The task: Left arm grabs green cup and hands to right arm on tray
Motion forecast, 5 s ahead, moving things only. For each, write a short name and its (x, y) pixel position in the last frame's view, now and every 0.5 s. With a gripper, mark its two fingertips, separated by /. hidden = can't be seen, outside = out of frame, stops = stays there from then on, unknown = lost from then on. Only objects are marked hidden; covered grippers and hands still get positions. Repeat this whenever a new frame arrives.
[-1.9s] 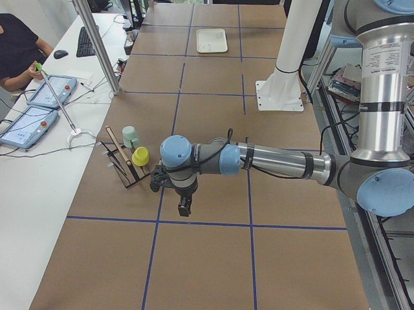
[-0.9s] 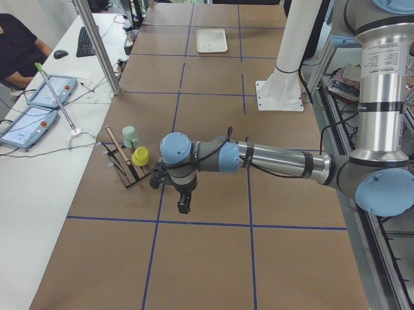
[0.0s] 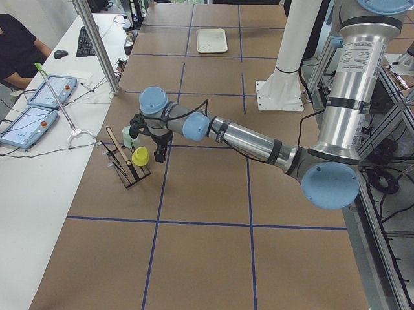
pale green cup: (131, 136) (131, 136) (131, 136) (131, 136) (131, 136) (128, 131) (124, 125) (122, 116) (151, 91) (175, 75) (187, 67)
robot's left gripper: (163, 161)/(169, 141) (135, 133)/(140, 117) (129, 127)/(135, 115) (127, 132)/(134, 120) (124, 136)/(131, 125) (125, 139)/(132, 128) (123, 138)/(128, 130) (116, 119)/(123, 111) (146, 96)/(148, 85) (178, 81)/(176, 70) (186, 74)/(182, 62)
robot's right gripper: (225, 3)/outside (224, 3)/outside (224, 3)/outside (224, 3)/outside (224, 3)/outside (224, 3)/outside (224, 3)/outside (224, 4)/(223, 1) (218, 9)/(217, 6) (212, 18)/(210, 16) (213, 19)/(212, 21)

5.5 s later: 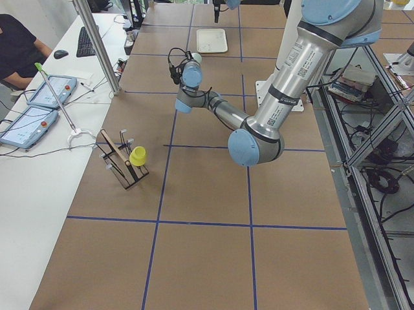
pale green cup: (195, 60) (210, 49) (220, 41) (224, 38) (227, 35) (227, 35) (227, 35) (226, 36) (223, 37) (219, 38) (216, 38)
robot's left gripper: (194, 69)/(191, 57) (211, 56)/(207, 45) (221, 51)/(217, 40) (230, 46)/(226, 36) (228, 43)/(224, 33) (228, 44)/(223, 33) (228, 43)/(224, 32) (228, 42)/(223, 32) (228, 46)/(223, 32) (226, 53)/(221, 38) (207, 62)/(202, 47)
robot's right gripper: (216, 16)/(216, 23) (225, 12)/(226, 25) (230, 12)/(230, 27) (229, 14)/(229, 30) (230, 18)/(230, 32) (231, 21)/(230, 31) (229, 28)/(229, 30) (229, 29)/(229, 31) (229, 28)/(229, 29) (228, 28)/(228, 29) (214, 32)/(214, 32)

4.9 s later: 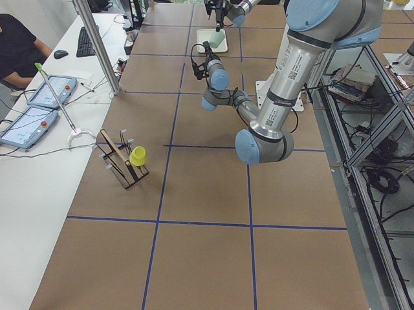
pale green cup: (217, 39) (214, 34) (211, 29) (211, 30) (212, 33) stops
robot's left gripper: (211, 59)/(206, 44) (199, 78)/(195, 62) (195, 86)/(192, 71) (194, 88)/(192, 72) (195, 88)/(192, 72) (195, 88)/(192, 72) (194, 88)/(192, 72) (194, 89)/(191, 73) (189, 106)/(189, 91) (171, 147)/(176, 131) (162, 191)/(173, 174)
robot's right gripper: (217, 31)/(217, 32) (204, 26)/(204, 27) (210, 25)/(210, 25) (215, 30)/(215, 30) (215, 32)/(215, 32) (213, 32)/(213, 32) (214, 34)/(214, 34) (213, 28)/(211, 24) (210, 14)/(209, 8) (215, 6)/(213, 1) (216, 5)/(214, 1)

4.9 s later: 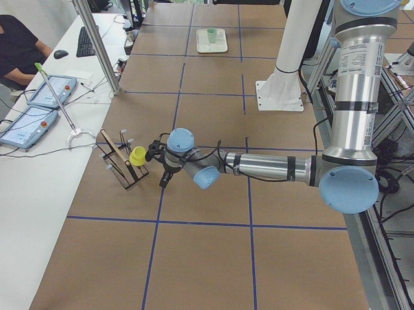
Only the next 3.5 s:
robot's left gripper: (164, 183)/(173, 166) (164, 211)/(175, 191) (176, 211)/(185, 190) (186, 207)/(192, 184) (194, 206)/(199, 183) (195, 208)/(200, 186) stops

